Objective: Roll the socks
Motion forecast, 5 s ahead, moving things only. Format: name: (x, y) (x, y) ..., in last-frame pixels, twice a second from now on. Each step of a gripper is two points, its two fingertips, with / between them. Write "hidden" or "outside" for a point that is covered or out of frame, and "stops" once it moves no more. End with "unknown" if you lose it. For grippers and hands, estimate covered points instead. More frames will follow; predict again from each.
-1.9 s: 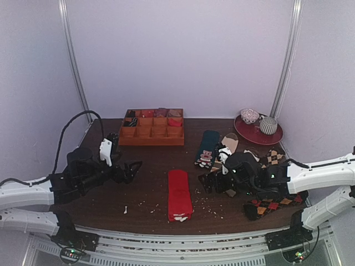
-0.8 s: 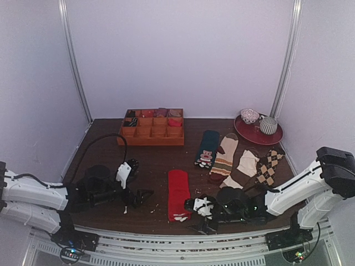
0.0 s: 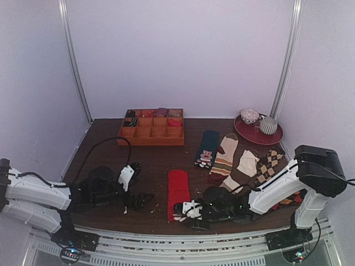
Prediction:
robot's left gripper: (139, 180)/(154, 195) (144, 181)/(156, 198) (155, 192)/(161, 212) (171, 196)/(172, 215) (176, 203)/(176, 219) (176, 207)/(177, 215) (180, 210)/(180, 211) (178, 215)/(178, 215) stops
robot's right gripper: (181, 223)/(182, 210) (179, 214)/(179, 212) (182, 212)/(182, 212) (182, 212)/(182, 212) (182, 212)/(183, 212) (182, 212)/(183, 212) (184, 208)/(186, 208) (191, 208)/(192, 200) (187, 217)/(187, 210) stops

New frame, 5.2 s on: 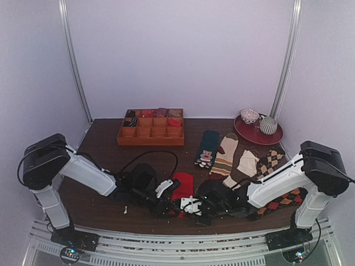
robot's left gripper: (174, 210)/(177, 214) (161, 182)/(167, 198) (170, 200)/(172, 216) (176, 208)/(177, 221) (179, 210)/(179, 220) (180, 215)/(180, 216) (173, 213)/(174, 214) (174, 214)/(175, 215) (174, 213)/(175, 215) (167, 189)/(170, 203) (175, 200)/(176, 213)
robot's right gripper: (185, 216)/(185, 214) (181, 215)/(181, 214) (187, 216)/(187, 216) (188, 216)/(188, 216) (188, 215)/(188, 215) (189, 213)/(191, 212) (195, 213)/(197, 198) (186, 219)/(186, 204) (183, 216)/(184, 211) (182, 213)/(183, 212) (184, 217)/(184, 216)

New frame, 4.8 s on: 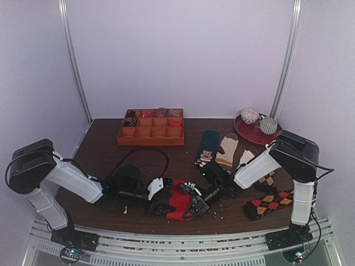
robot's left gripper: (173, 196)/(175, 209) (175, 209)/(175, 220) (176, 210)/(176, 222) (171, 207)/(173, 220) (176, 214)/(176, 215) (175, 214)/(176, 215) (173, 215)/(173, 216) (173, 215)/(173, 216) (165, 207)/(168, 216) (166, 198)/(169, 212) (167, 206)/(169, 219)
robot's right gripper: (184, 217)/(184, 217) (184, 216)/(184, 216) (184, 216)/(184, 216) (184, 216)/(184, 216) (184, 215)/(185, 215) (191, 201)/(194, 196) (189, 218)/(191, 204) (183, 216)/(184, 207) (183, 213)/(184, 211) (179, 216)/(180, 215) (181, 214)/(182, 214)

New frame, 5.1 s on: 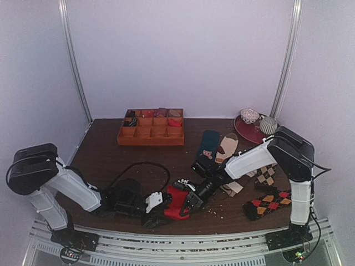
red sock: (177, 203) (177, 202) (180, 202) (179, 198) (179, 198) (179, 198) (176, 199) (175, 197) (177, 199) (181, 200) (185, 200)
robot's left gripper: (169, 208)/(171, 221) (171, 209)/(173, 219) (174, 212)/(175, 214) (172, 210)/(173, 210) (173, 210)/(173, 211) (173, 211)/(174, 212) (158, 191)/(163, 205) (165, 200)/(167, 215) (170, 202)/(172, 215) (174, 208)/(174, 209) (178, 209)/(178, 210)
robot's right gripper: (182, 214)/(182, 214) (182, 214)/(183, 214) (184, 214)/(186, 213) (188, 206)/(190, 195) (183, 214)/(184, 201) (183, 212)/(183, 207) (181, 211)/(181, 209) (180, 209)/(180, 208) (182, 211)/(182, 210) (183, 211)/(184, 211) (195, 200)/(198, 193)

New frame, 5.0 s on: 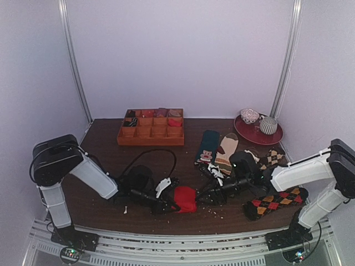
red sock: (185, 199) (186, 201) (185, 201) (183, 201) (181, 201) (179, 202) (178, 203) (182, 202) (182, 200) stops
robot's left gripper: (177, 209)/(178, 210) (178, 210)/(178, 211) (178, 211)/(178, 211) (176, 207)/(178, 211) (167, 192)/(170, 206) (173, 198)/(175, 210) (173, 202)/(175, 211) (181, 204)/(181, 206) (177, 205)/(178, 206) stops
robot's right gripper: (195, 200)/(198, 192) (190, 214)/(192, 198) (190, 215)/(192, 204) (188, 213)/(189, 209) (182, 213)/(183, 210) (182, 214)/(183, 213) (183, 214)/(184, 213) (188, 212)/(192, 208) (194, 206)/(197, 193) (185, 213)/(186, 201) (183, 207)/(183, 202)

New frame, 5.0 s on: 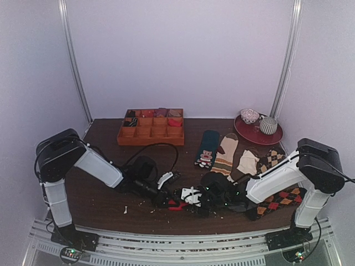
robot's left gripper: (177, 204)/(178, 206) (162, 190)/(167, 207) (168, 194)/(171, 212) (172, 199)/(174, 211) (174, 205)/(174, 207) (180, 205)/(181, 206) (180, 206)/(181, 207) (176, 202)/(178, 209) (169, 187)/(173, 200) (171, 195)/(173, 204) (174, 200)/(175, 201)
robot's right gripper: (183, 207)/(183, 202) (180, 206)/(181, 203) (180, 205)/(181, 204) (181, 207)/(181, 205) (182, 207)/(183, 205) (193, 201)/(196, 193) (190, 209)/(193, 199) (187, 208)/(188, 203) (182, 207)/(183, 204) (180, 208)/(181, 205) (183, 207)/(186, 202)

